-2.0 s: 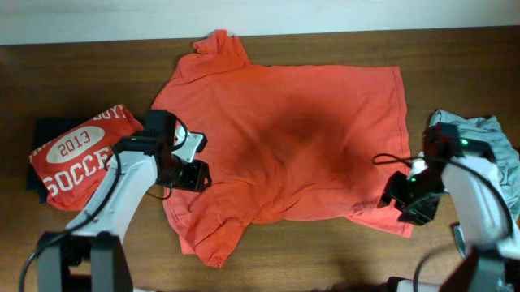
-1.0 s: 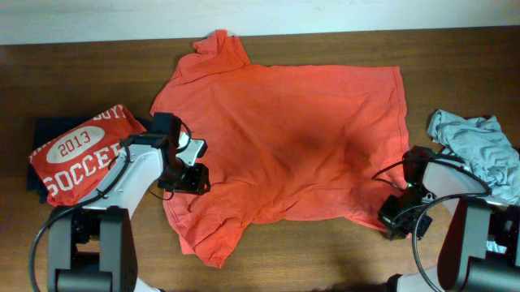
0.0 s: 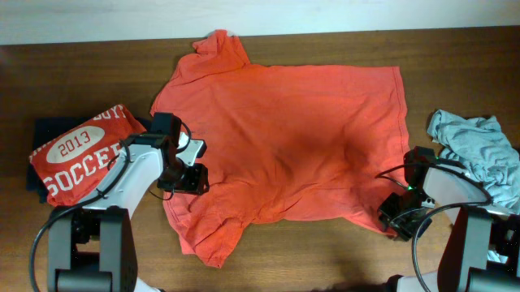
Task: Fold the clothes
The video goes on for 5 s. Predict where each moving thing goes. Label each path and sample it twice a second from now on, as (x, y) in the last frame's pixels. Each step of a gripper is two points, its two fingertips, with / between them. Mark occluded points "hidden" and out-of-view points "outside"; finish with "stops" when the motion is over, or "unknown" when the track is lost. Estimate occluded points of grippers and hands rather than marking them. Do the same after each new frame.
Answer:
red-orange T-shirt: (279, 147) (279, 147) (279, 147) (282, 149) (285, 152) (288, 153) (287, 153) (282, 151) (276, 149) (274, 148) (273, 145)
robot's left gripper: (188, 186)/(206, 187) (187, 186)/(205, 188) (187, 186)/(205, 188) (187, 186)/(205, 188) (187, 186)/(205, 188) (187, 187)/(204, 188) (189, 165)/(199, 166) (196, 176)/(197, 176) (187, 151)/(187, 151) (169, 143)/(171, 143) (169, 144)/(171, 144)
robot's right gripper: (384, 231)/(395, 239) (418, 232)/(420, 233) (388, 216)/(409, 230) (385, 223)/(396, 233) (396, 236)/(396, 236) (402, 222)/(414, 232) (388, 177)/(405, 189) (378, 176)/(389, 182) (377, 175)/(389, 181) (376, 170)/(383, 174) (387, 168)/(390, 169)

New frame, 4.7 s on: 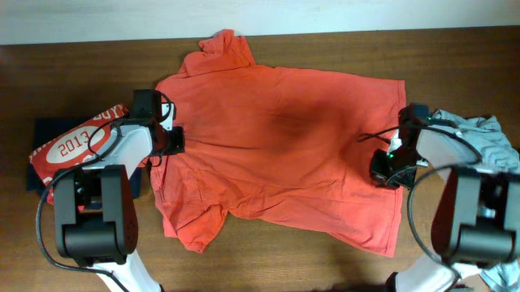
robot's left gripper: (169, 144)/(171, 143) (166, 143)/(174, 143) (151, 133)/(167, 132) (124, 127)/(140, 126) (152, 206)/(173, 197) (159, 228)/(182, 212) (174, 235)/(174, 235) (151, 226)/(168, 214) (166, 236)/(171, 232) (154, 218)/(154, 218) (136, 212)/(151, 206)
robot's right gripper: (373, 183)/(376, 184) (396, 154)/(402, 157) (397, 152)/(412, 160) (415, 152)/(437, 163) (406, 168)/(428, 179) (404, 170)/(425, 181) stops

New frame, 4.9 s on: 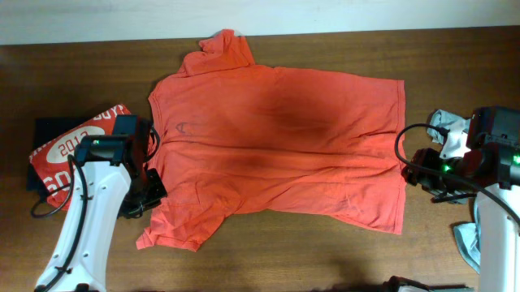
robot's left gripper: (140, 211)/(148, 207) (162, 211)/(178, 205) (190, 217)/(203, 220) (199, 222)/(212, 229) (209, 225)/(214, 229) (237, 229)/(237, 229) (245, 236)/(245, 236) (225, 227)/(225, 227) (226, 248)/(226, 248) (229, 260)/(229, 260) (232, 182)/(240, 183)
robot's right gripper: (403, 171)/(425, 182) (403, 171)/(425, 182) (403, 171)/(425, 181) (403, 171)/(425, 182) (403, 170)/(425, 181) (403, 170)/(425, 181) (403, 171)/(425, 181) (403, 170)/(425, 181) (403, 171)/(425, 181) (403, 170)/(425, 181) (402, 178)/(412, 183)

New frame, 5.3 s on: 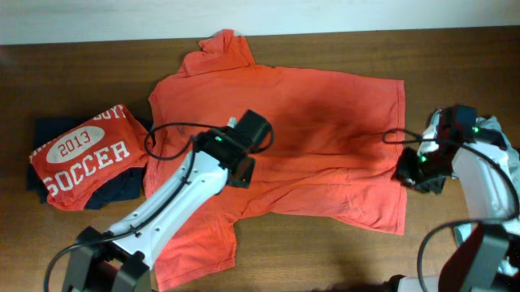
red-orange T-shirt: (267, 151) (267, 151) (268, 151) (268, 151) (268, 151) (274, 153) (279, 154) stops
robot's left gripper: (222, 169)/(231, 171) (223, 176)/(231, 178) (226, 197)/(234, 199) (226, 195)/(233, 198) (226, 194)/(233, 197) (226, 194)/(233, 197) (223, 187)/(228, 189) (167, 160)/(185, 159) (172, 240)/(188, 234) (172, 263)/(191, 254) (168, 257)/(186, 248)
robot's right gripper: (392, 176)/(401, 181) (384, 159)/(386, 161) (385, 153)/(391, 157) (384, 171)/(394, 180) (369, 217)/(381, 225) (397, 221)/(410, 228) (386, 185)/(402, 195) (383, 159)/(413, 173) (379, 167)/(410, 181) stops

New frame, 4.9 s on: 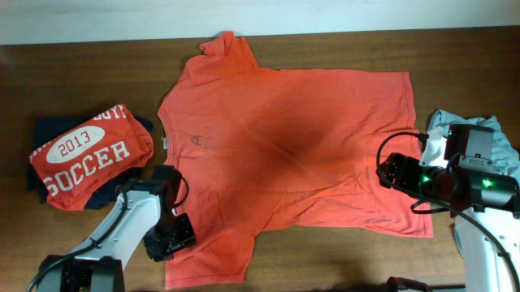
robot's left gripper: (169, 257)/(187, 248) (179, 251)/(183, 249) (193, 223)/(193, 223) (188, 205)/(188, 205) (183, 205)/(184, 205) (179, 216)/(194, 211) (199, 260)/(217, 252) (203, 262)/(218, 254) (200, 264)/(215, 256) (208, 262)/(208, 262) (204, 238)/(204, 238)
robot's right gripper: (378, 169)/(409, 181) (378, 169)/(409, 181) (377, 175)/(409, 189) (379, 189)/(410, 204) (376, 192)/(407, 209) stops

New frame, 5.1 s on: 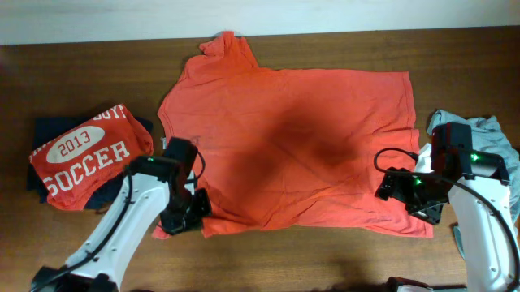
red-orange T-shirt: (285, 148) (286, 145) (287, 144) (287, 144) (287, 144) (286, 145) (287, 142) (288, 134) (286, 130) stops
robot's left gripper: (201, 228)/(201, 228) (194, 211)/(194, 211) (191, 206)/(191, 206) (191, 205)/(191, 205) (191, 205)/(191, 205) (191, 205)/(191, 205) (185, 202)/(185, 202) (182, 184)/(182, 184) (187, 146)/(187, 146) (180, 124)/(198, 130) (160, 116)/(200, 129)
robot's right gripper: (377, 193)/(408, 210) (392, 188)/(421, 217) (419, 204)/(438, 237) (419, 223)/(433, 255) (424, 222)/(431, 240) (414, 231)/(416, 236) (428, 228)/(428, 228) (426, 193)/(426, 194) (418, 155)/(418, 156) (409, 121)/(422, 136) (394, 141)/(406, 157)

